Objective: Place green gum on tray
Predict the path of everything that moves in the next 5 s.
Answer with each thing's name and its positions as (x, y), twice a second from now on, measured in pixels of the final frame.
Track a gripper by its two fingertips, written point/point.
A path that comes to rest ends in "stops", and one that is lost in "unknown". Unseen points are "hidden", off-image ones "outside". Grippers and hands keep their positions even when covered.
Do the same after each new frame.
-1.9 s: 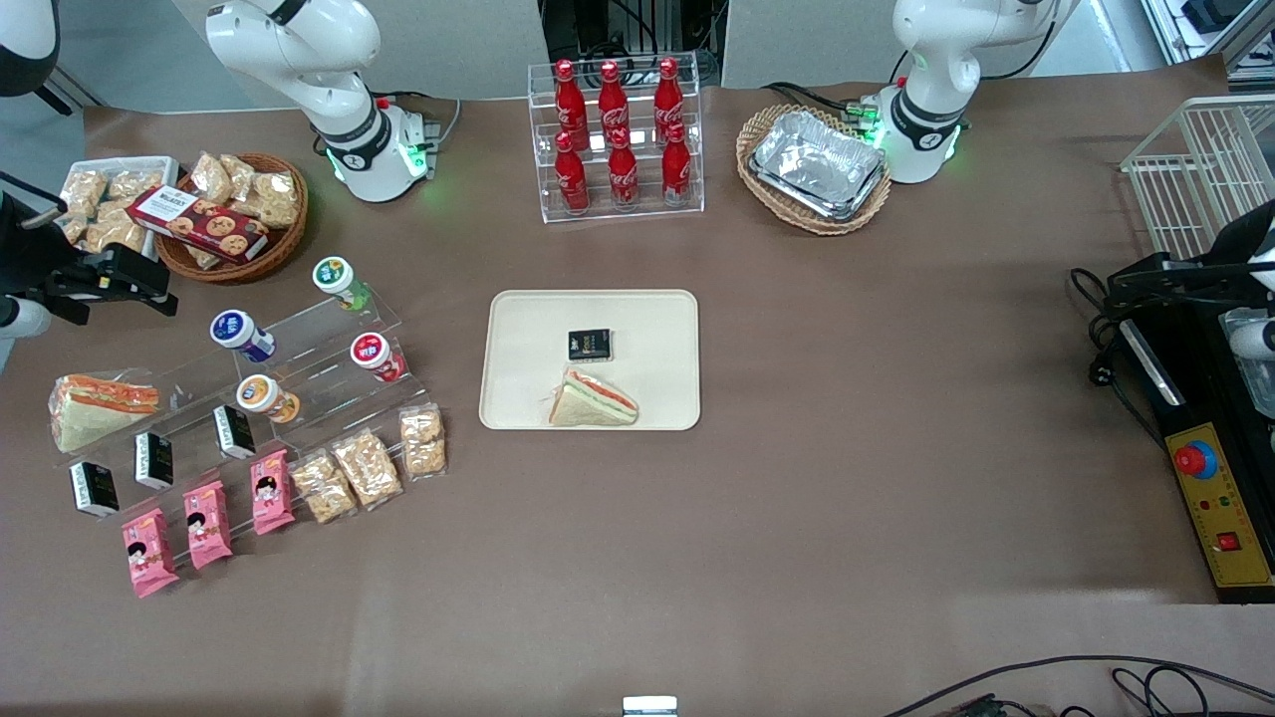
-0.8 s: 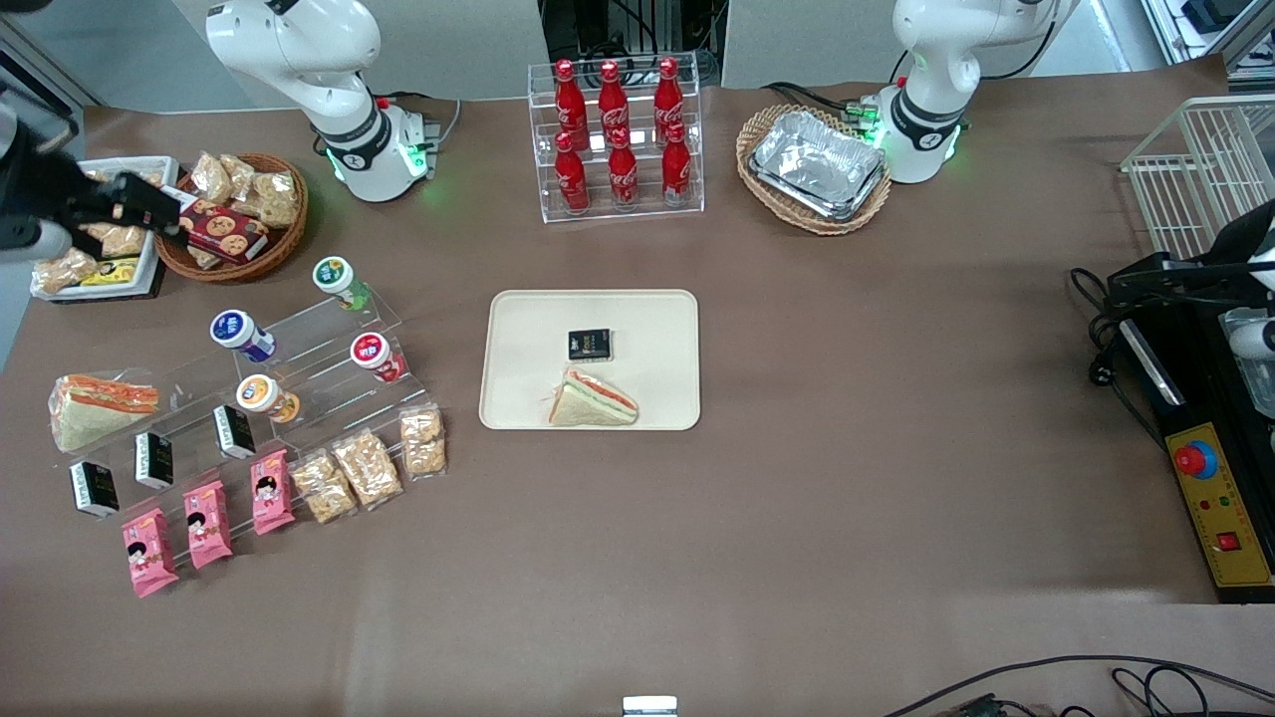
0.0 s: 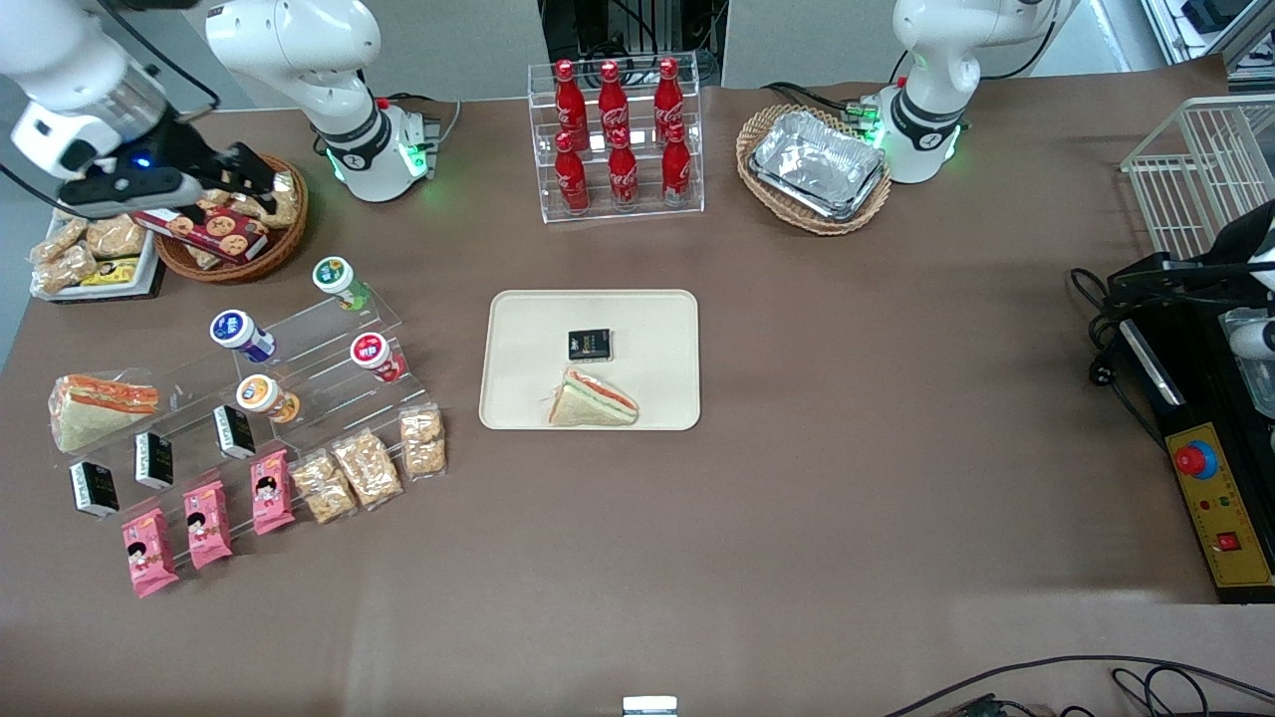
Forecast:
green gum bottle: (341, 283) (341, 283) (341, 283) (341, 283) (341, 283) (341, 284) (341, 286) (341, 288) (335, 287) (302, 254) (289, 216)
gripper: (206, 220)/(272, 210) (257, 252)/(318, 241) (285, 272)/(343, 262) (305, 275)/(362, 268) (307, 277)/(364, 270) (302, 279)/(358, 272) (304, 285)/(359, 278) (314, 290)/(355, 285) (316, 293)/(350, 289) (283, 261)/(320, 256) (239, 208)/(281, 202)

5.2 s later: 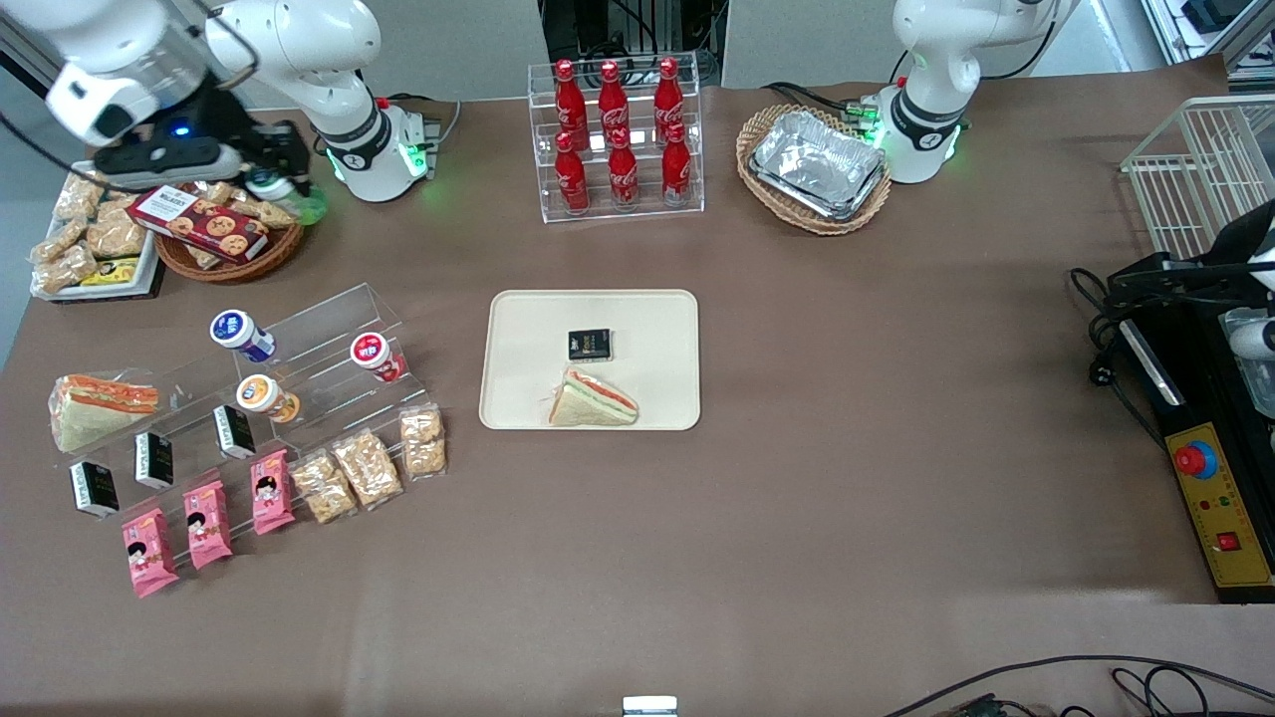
green gum bottle: (297, 201) (404, 193) (462, 237) (500, 279) (518, 295) (525, 306) (519, 316) stops
gripper: (266, 196)/(307, 192) (375, 188)/(415, 187) (442, 232)/(479, 232) (480, 274)/(512, 275) (500, 293)/(529, 294) (512, 301)/(539, 302) (498, 319)/(525, 321) (481, 326)/(521, 331) (489, 327)/(530, 346) (475, 316)/(525, 336) (380, 280)/(447, 290)

